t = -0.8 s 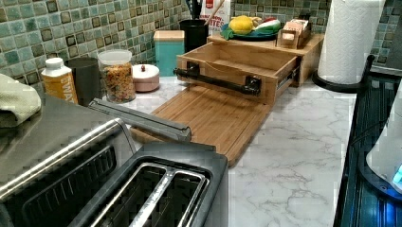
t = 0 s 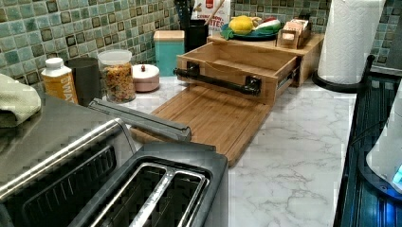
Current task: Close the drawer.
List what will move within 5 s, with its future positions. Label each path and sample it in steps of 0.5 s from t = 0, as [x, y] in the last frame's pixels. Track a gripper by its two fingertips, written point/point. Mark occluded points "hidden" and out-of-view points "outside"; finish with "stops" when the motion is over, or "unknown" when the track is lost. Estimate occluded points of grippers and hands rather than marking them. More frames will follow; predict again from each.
wooden drawer with black handle: [237, 71] [237, 71] [237, 71] [237, 71] [237, 71] [240, 68] [253, 60] [263, 54] stops
black robot gripper: [184, 28]/[188, 28] [192, 55]/[196, 54] [200, 82]/[203, 80] [201, 86]/[205, 85] [203, 84]/[207, 83] [208, 82]/[211, 81] [222, 72]/[226, 72] [235, 64]/[239, 64] stops

